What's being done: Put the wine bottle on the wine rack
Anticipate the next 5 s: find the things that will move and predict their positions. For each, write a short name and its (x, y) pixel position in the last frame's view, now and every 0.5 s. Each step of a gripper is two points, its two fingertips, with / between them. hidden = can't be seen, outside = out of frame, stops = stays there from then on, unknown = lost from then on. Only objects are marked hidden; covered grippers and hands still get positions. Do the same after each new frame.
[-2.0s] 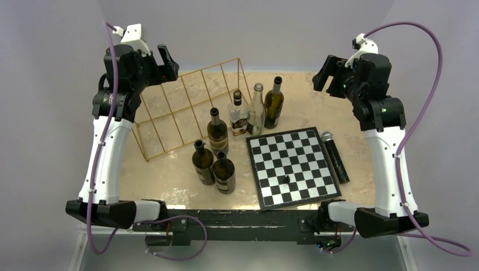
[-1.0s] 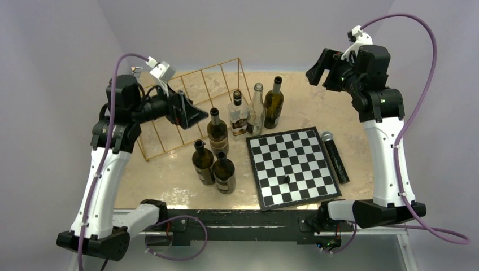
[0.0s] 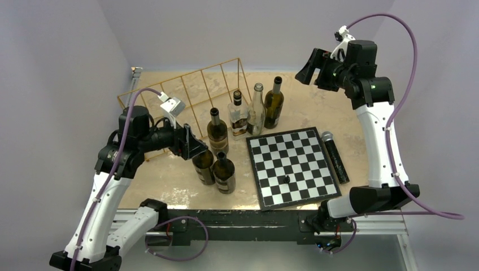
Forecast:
dark green wine bottle with white label: (203, 163) (203, 163) (201, 162) (190, 156) (163, 138) (144, 138) (142, 134) (141, 131) (141, 133) (143, 138) (143, 137)
robot's left gripper: (196, 137)/(208, 146) (196, 141)/(206, 150) (202, 141)/(207, 146) (187, 133)/(194, 136) (153, 112)/(163, 111) (129, 111)/(138, 109) (124, 110)/(133, 107) (125, 108)/(133, 104) (122, 111)/(131, 107) (125, 119)/(133, 115) (124, 113)/(132, 110)
robot's right gripper: (297, 76)/(316, 80) (299, 75)/(317, 80) (299, 73)/(318, 79) (300, 75)/(318, 81) (300, 75)/(318, 81) (300, 81)/(318, 88) (300, 83)/(318, 89) (300, 85)/(318, 92) (300, 85)/(317, 92) (299, 85)/(316, 93) (299, 89)/(315, 97)

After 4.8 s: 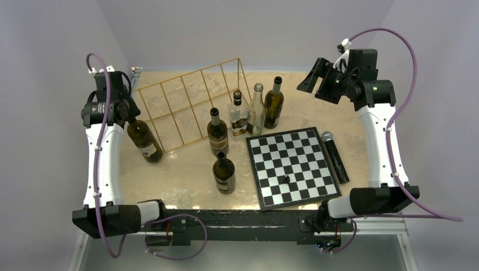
robot's left gripper: (125, 116)/(133, 112) (124, 110)/(132, 107) (125, 102)/(132, 99) (124, 99)/(132, 96) (125, 99)/(133, 95) (126, 107)/(139, 102) (117, 97)/(141, 87) (190, 90)/(209, 100) (213, 108)/(226, 121) (211, 111)/(222, 119) (211, 113)/(219, 118)
robot's right gripper: (299, 87)/(315, 95) (299, 91)/(315, 98) (299, 93)/(315, 102) (302, 96)/(319, 104) (302, 103)/(319, 111) (303, 102)/(320, 110) (300, 99)/(319, 109) (294, 97)/(311, 106) (292, 97)/(309, 107) stops

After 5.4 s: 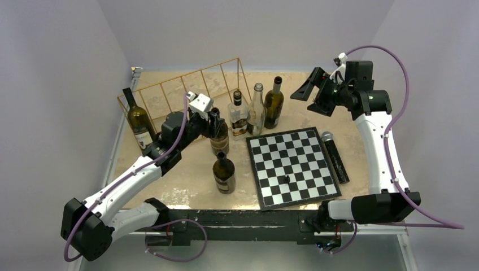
wine bottle with brown label: (219, 133) (216, 133) (205, 127) (188, 126) (173, 130) (168, 131) (166, 130) (165, 129) stops
robot's left gripper: (213, 113)/(224, 119) (212, 112)/(218, 115) (202, 101)/(209, 104) (182, 100)/(189, 101) (157, 104)/(165, 103) (150, 104)/(157, 102) (149, 103)/(156, 101) (148, 101)/(155, 99) stops

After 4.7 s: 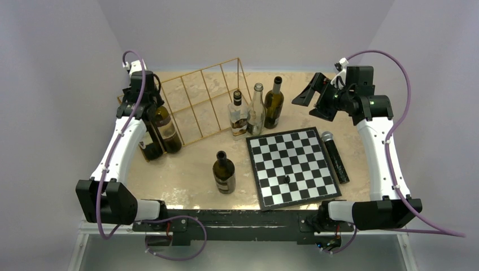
robot's left gripper: (149, 100)/(155, 98) (148, 97)/(155, 95) (148, 96)/(156, 93) (149, 100)/(161, 97) (143, 95)/(163, 88) (184, 88)/(201, 90) (217, 115)/(226, 131) (214, 142)/(224, 158) (219, 154)/(227, 168) (226, 156)/(231, 164) (224, 146)/(229, 152)
robot's right gripper: (294, 101)/(310, 112) (295, 102)/(311, 112) (296, 101)/(312, 111) (296, 100)/(312, 111) (294, 99)/(310, 109) (292, 97)/(308, 108) (292, 97)/(308, 107) (292, 98)/(307, 108) (300, 95)/(318, 104) (302, 97)/(322, 106) (303, 98)/(323, 107)

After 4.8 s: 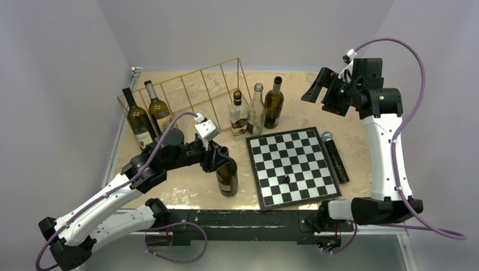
dark green wine bottle with white label: (226, 173) (216, 152) (204, 130) (191, 113) (186, 114) (185, 118) (185, 121) (185, 119) (184, 117) stops
robot's left gripper: (227, 151)/(232, 158) (210, 133)/(217, 137) (196, 108)/(205, 110) (180, 90)/(189, 90) (172, 87)/(181, 87) (176, 97)/(184, 96) (173, 98)/(182, 97) (175, 98)/(183, 96) (173, 92)/(181, 91) (172, 89)/(180, 87) (169, 86)/(177, 84)

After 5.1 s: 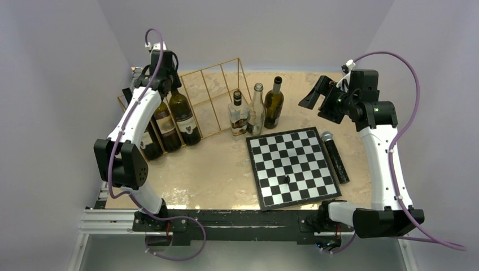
clear square bottle with black cap: (238, 117) (238, 117) (238, 117) (238, 117) (238, 117) (238, 117) (238, 117) (237, 117) (229, 116) (213, 113) (209, 114)
robot's left gripper: (169, 86)/(176, 84) (169, 94)/(179, 92) (162, 94)/(181, 90) (203, 84)/(220, 93) (231, 90)/(243, 104) (234, 93)/(245, 104) (233, 96)/(243, 103) (237, 94)/(242, 98) (225, 97)/(231, 100) (209, 87)/(215, 90) (203, 89)/(209, 92)

